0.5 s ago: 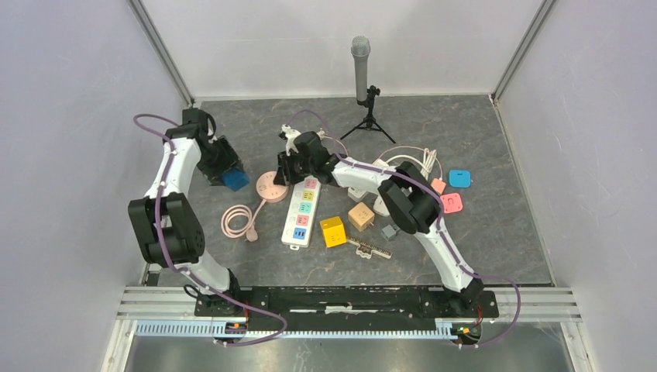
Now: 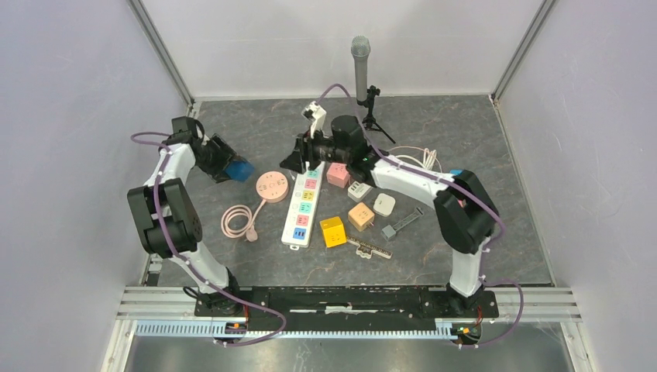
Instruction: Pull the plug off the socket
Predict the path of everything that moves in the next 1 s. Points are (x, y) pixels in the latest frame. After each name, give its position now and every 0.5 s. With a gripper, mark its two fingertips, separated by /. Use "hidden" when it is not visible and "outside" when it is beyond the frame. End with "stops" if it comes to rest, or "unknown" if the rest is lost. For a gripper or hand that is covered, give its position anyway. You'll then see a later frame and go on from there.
blue cube plug adapter: (239, 170) (240, 176) (235, 183)
robot's left gripper: (234, 175)/(245, 161) (236, 185)/(248, 165) (217, 186)/(235, 165)
robot's right gripper: (280, 165)/(288, 157) (308, 175)/(318, 167) (349, 159)/(369, 153)

